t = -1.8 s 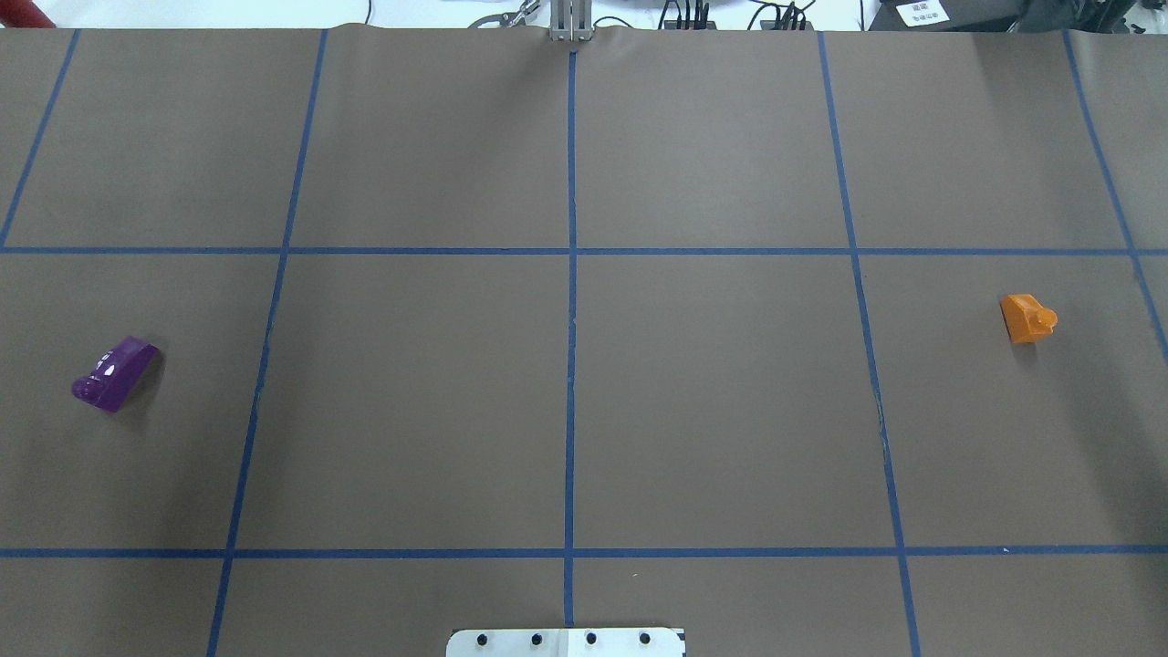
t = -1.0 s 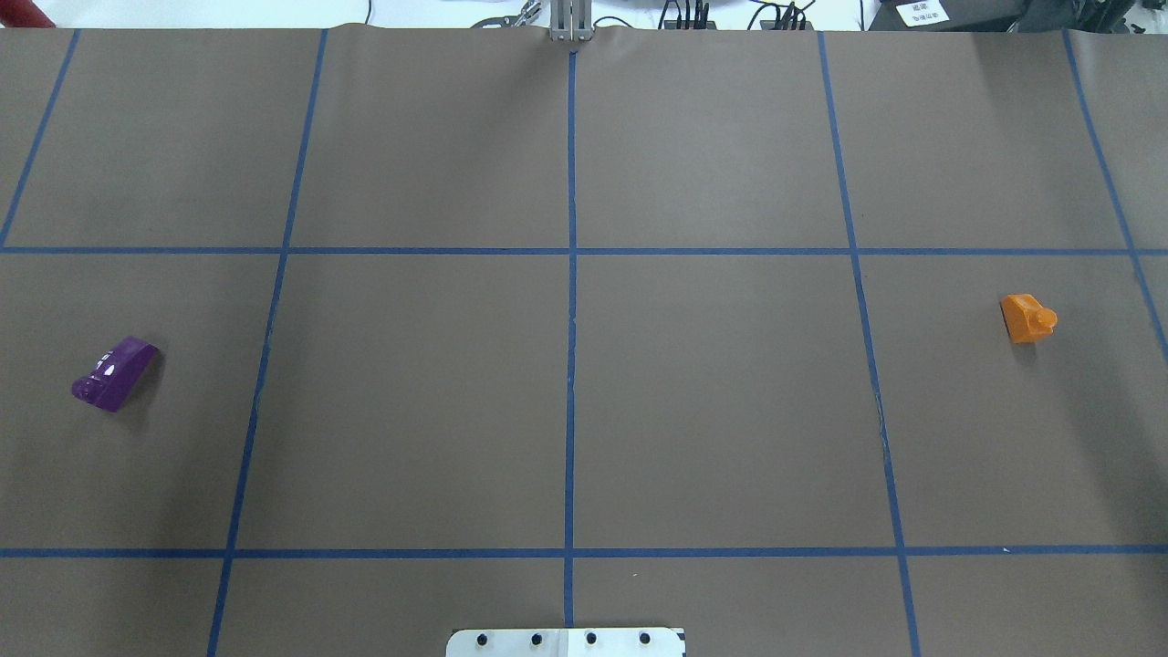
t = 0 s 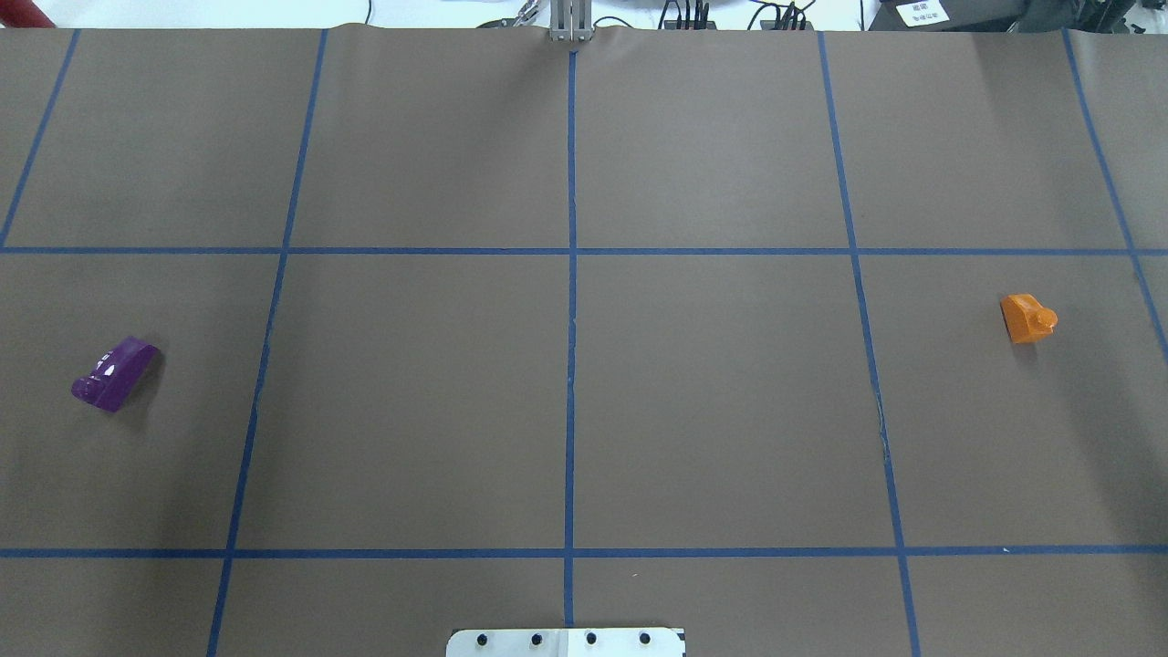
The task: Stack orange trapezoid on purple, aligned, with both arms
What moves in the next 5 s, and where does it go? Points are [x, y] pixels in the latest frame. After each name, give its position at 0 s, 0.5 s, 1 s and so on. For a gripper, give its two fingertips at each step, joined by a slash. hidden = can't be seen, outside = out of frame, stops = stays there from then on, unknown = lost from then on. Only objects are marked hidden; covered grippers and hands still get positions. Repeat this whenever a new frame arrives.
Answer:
purple trapezoid block: [117, 374] [117, 374] [117, 374] [117, 374] [117, 374] [118, 373] [168, 346] [250, 334] [383, 349] [517, 363] [569, 369]
robot's left gripper: outside outside outside [23, 338]/[83, 360] [59, 371]/[117, 397] [73, 383]/[121, 405] [127, 371]/[148, 379] [246, 357]/[268, 361] [451, 389]/[475, 391] [543, 392]/[568, 393] [560, 391]/[585, 392]

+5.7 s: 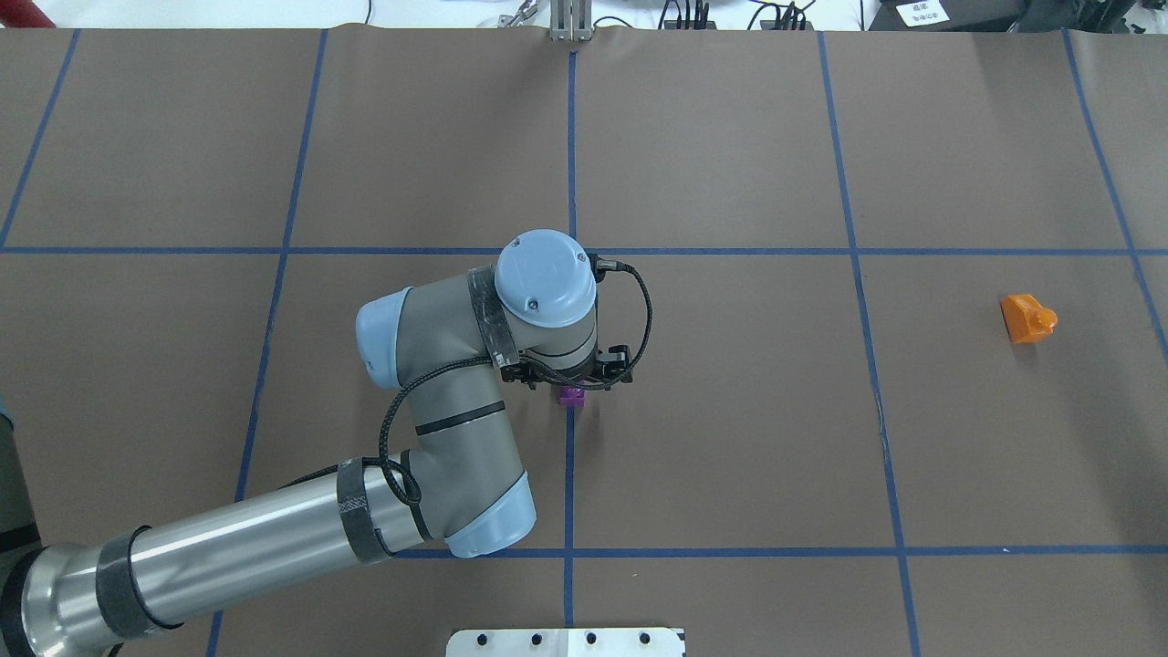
orange trapezoid block: [1027, 318] [1027, 318] [1027, 318] [1027, 318] [1027, 318] [1027, 318] [1027, 318] [980, 312] [909, 303] [798, 325] [589, 361]
robot's left gripper: [539, 383]/[604, 384] [533, 367]/[603, 368] [532, 367]/[604, 366] [534, 367]/[605, 366] [533, 367]/[604, 365] [532, 367]/[604, 366] [531, 367]/[603, 366] [532, 365]/[605, 363] [497, 355]/[570, 352] [405, 337]/[478, 342] [286, 332]/[360, 340]
robot's right gripper: outside [1164, 347]/outside [1049, 309]/[1109, 302] [1014, 317]/[1074, 308] [1007, 328]/[1065, 318] [1001, 329]/[1056, 319] [1007, 330]/[1041, 324] [1002, 317]/[1024, 312] [882, 310]/[905, 304] [684, 360]/[709, 357] [571, 368]/[597, 367]

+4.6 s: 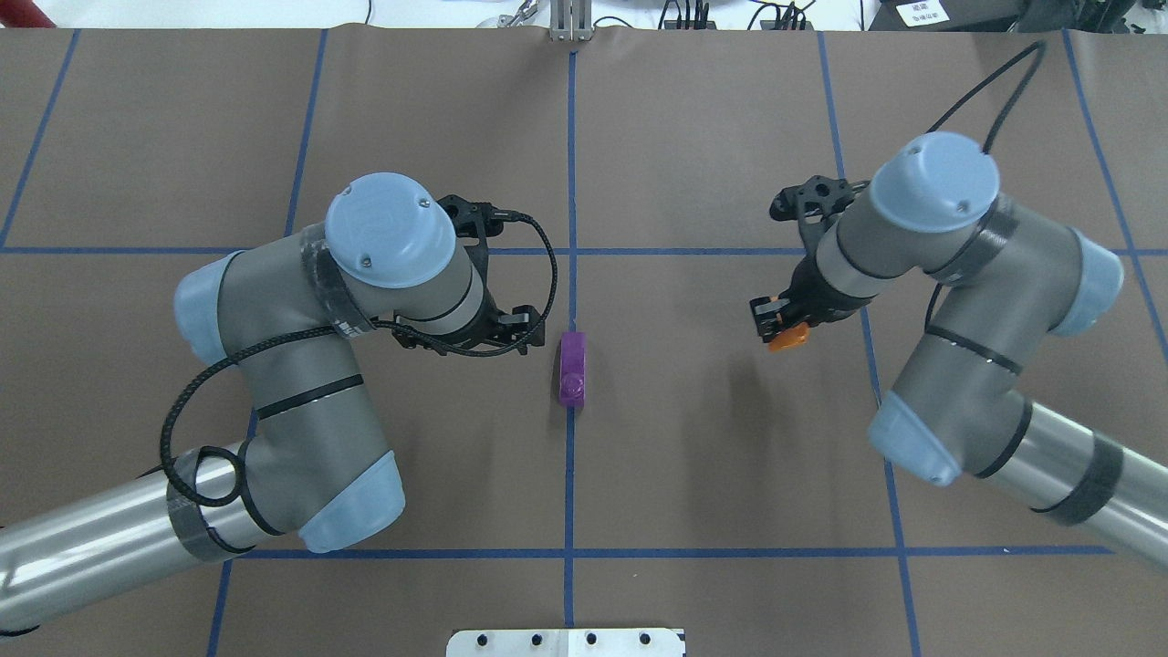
orange trapezoid block: [785, 328] [588, 362] [577, 364] stops
robot's left gripper: [393, 336]/[465, 341] [278, 332]/[351, 340] [263, 334]/[337, 342] stops
robot's right gripper: [668, 362]/[694, 360] [566, 368]/[593, 367] [563, 376]/[589, 375] [564, 378]/[591, 377] [563, 381]/[589, 380] [563, 382]/[589, 380] [559, 380]/[585, 379] [559, 381]/[585, 380] stops

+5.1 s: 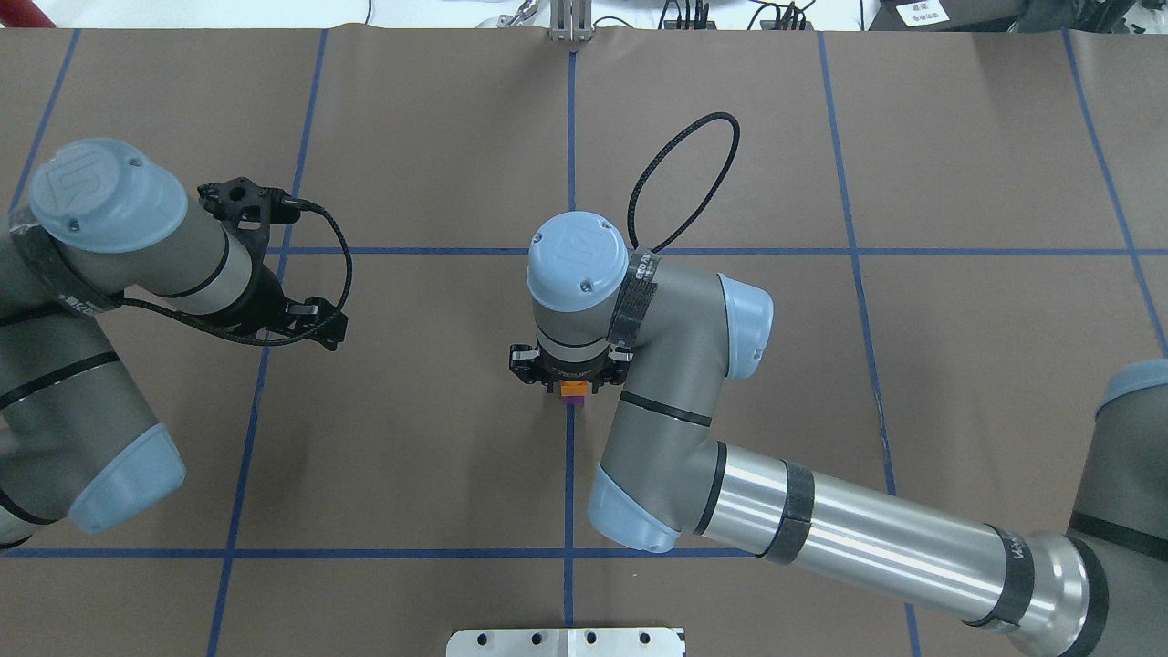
robot's left gripper: [259, 335]/[333, 343] [251, 337]/[326, 344] [156, 328]/[232, 343] outside/[65, 314] outside outside outside outside outside outside outside
robot's right gripper: [554, 386]/[594, 386] [543, 361]/[615, 365] [705, 336]/[779, 344] [959, 304]/[1032, 301] outside outside outside outside outside outside outside

